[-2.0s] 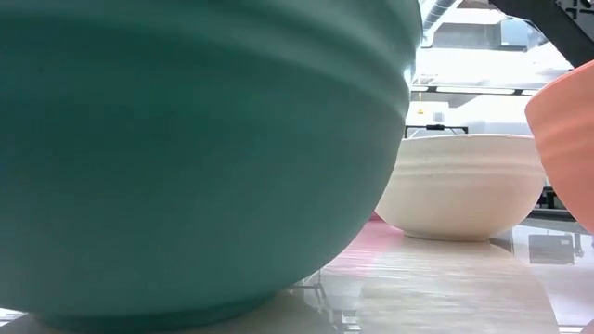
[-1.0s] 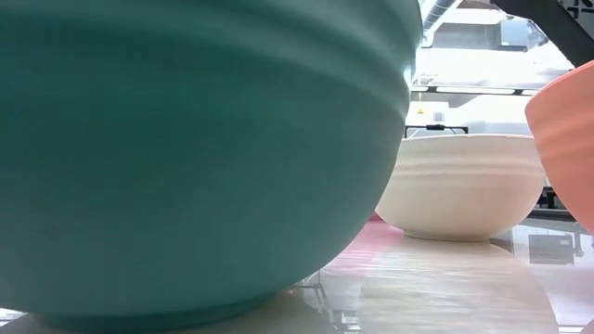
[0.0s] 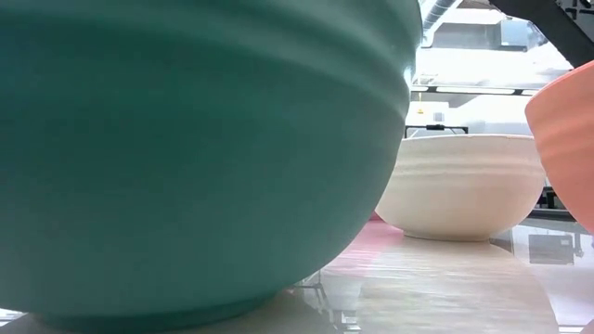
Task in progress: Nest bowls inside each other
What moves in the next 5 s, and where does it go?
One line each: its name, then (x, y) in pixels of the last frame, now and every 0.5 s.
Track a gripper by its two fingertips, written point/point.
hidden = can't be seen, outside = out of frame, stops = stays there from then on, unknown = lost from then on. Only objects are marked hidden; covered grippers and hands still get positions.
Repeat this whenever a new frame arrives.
black robot gripper: outside outside outside outside outside (446, 49)/(452, 49) (426, 106)/(443, 107) (405, 162)/(434, 165) (404, 180)/(422, 182) (404, 180)/(412, 181) (386, 155)/(394, 157)

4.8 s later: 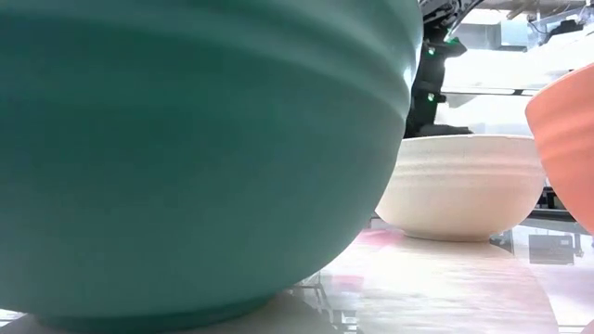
black robot gripper: (401, 171)/(408, 173) (365, 133)/(372, 135) outside outside outside outside outside outside outside outside outside

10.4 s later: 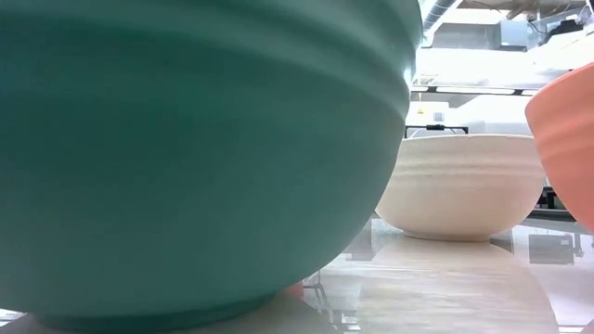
cream bowl: (455, 186) (455, 186) (455, 186) (455, 186) (455, 186) (455, 186) (455, 186) (455, 186) (444, 169) (426, 139) (408, 110)
black robot gripper: outside outside outside outside outside (387, 71)/(398, 72) (458, 86)/(470, 90) (503, 139)/(519, 143) (488, 155)/(505, 159) (466, 133)/(479, 137) (444, 112)/(454, 115)

